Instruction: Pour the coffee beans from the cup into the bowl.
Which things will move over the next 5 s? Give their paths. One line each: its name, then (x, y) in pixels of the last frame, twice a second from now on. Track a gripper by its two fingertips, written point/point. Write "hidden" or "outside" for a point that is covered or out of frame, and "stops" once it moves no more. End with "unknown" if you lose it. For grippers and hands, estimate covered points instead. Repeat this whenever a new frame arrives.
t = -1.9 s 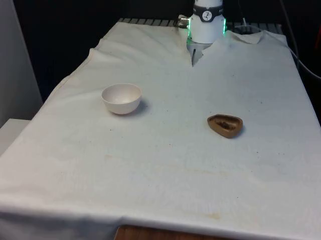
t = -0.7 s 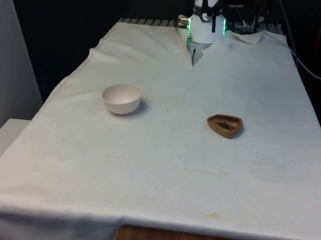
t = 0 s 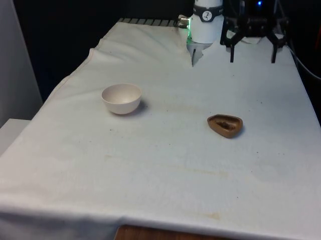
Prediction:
brown wooden cup: (226, 125) (226, 125) (226, 125) (226, 125) (226, 125) (226, 125) (226, 125) (226, 126) (228, 126) (230, 127) (228, 116)
coffee beans: (225, 125) (225, 125) (225, 125) (225, 125) (225, 125) (225, 125) (225, 125) (226, 126) (228, 126) (230, 127) (228, 116)
black robot gripper: (232, 62)/(273, 62) (237, 79)/(278, 80) (236, 96)/(275, 97) (234, 109)/(272, 111) (232, 117)/(270, 121) (229, 123)/(266, 129) (228, 125)/(264, 132) (230, 127)/(260, 133) (236, 128)/(254, 133) (242, 128)/(248, 133) (241, 119)/(247, 124)

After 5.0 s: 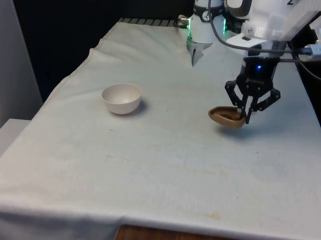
brown wooden cup: (228, 116) (223, 107) (210, 95) (198, 84) (186, 74) (172, 66) (157, 61) (146, 61) (135, 58) (130, 59) (127, 59)
coffee beans: (228, 116) (222, 107) (210, 95) (198, 83) (191, 76) hidden hidden hidden hidden hidden hidden
black robot gripper: (241, 119)/(247, 124) (235, 109)/(242, 114) (223, 98)/(230, 103) (211, 86)/(217, 91) (199, 75)/(205, 81) (185, 67)/(191, 73) (170, 61)/(176, 68) (159, 61)/(165, 67) (148, 57)/(153, 64) (142, 57)/(147, 63) (138, 56)/(144, 61)

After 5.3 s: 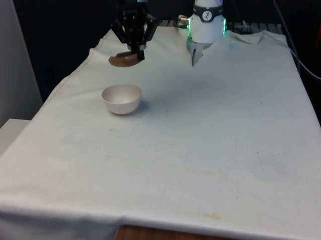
brown wooden cup: (125, 59) (122, 60) (118, 61) (116, 63) (115, 64) (117, 65) (123, 65) (128, 65) (131, 63) (130, 61) (123, 60)
black robot gripper: (136, 55)/(141, 60) (131, 55)/(137, 59) (125, 55)/(132, 58) (122, 55)/(128, 58) (119, 56)/(126, 59) (120, 56)/(127, 58) (124, 56)/(132, 57) (129, 55)/(137, 55) (132, 53)/(139, 53) (131, 51)/(138, 50) (123, 49)/(130, 47)

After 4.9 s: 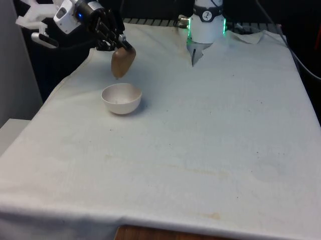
brown wooden cup: (123, 61) (121, 55) (119, 52) (118, 47) (118, 44) (121, 41) (129, 45) (137, 45) (145, 45) (152, 44) (157, 43)
black robot gripper: (124, 50)/(130, 49) (121, 43)/(127, 41) (119, 40)/(125, 37) (118, 34)/(123, 31) (118, 30)/(122, 26) (121, 27)/(125, 23) (128, 30)/(133, 26) (137, 31)/(142, 27) (145, 30)/(150, 26) (153, 29)/(159, 26) (159, 29)/(165, 26)

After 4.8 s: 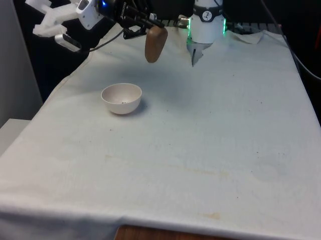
brown wooden cup: (155, 43) (160, 43) (167, 43) (173, 43) (180, 45) (186, 47) (189, 48) (193, 50) (197, 53) (196, 57) (194, 62)
black robot gripper: (156, 29)/(162, 26) (162, 28)/(169, 26) (170, 28)/(176, 25) (177, 29)/(183, 27) (184, 31)/(191, 29) (191, 34)/(199, 32) (194, 35)/(202, 34) (199, 37)/(207, 35) (204, 41)/(213, 40) (203, 45)/(212, 46) (201, 51)/(210, 52)

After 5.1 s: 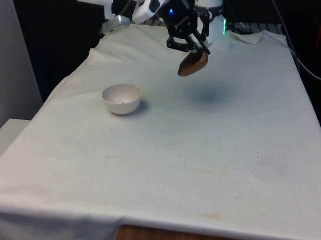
brown wooden cup: (193, 63) (188, 71) (182, 79) (177, 87) (171, 95) (172, 103) (177, 109) (183, 112) (185, 114) stops
black robot gripper: (200, 52)/(209, 53) (195, 60)/(204, 62) (191, 69)/(199, 72) (186, 79)/(194, 82) (181, 89)/(188, 93) (182, 97)/(189, 102) (188, 104)/(195, 108) (191, 109)/(203, 111) (187, 110)/(210, 109) (186, 100)/(215, 96) (184, 89)/(219, 83)

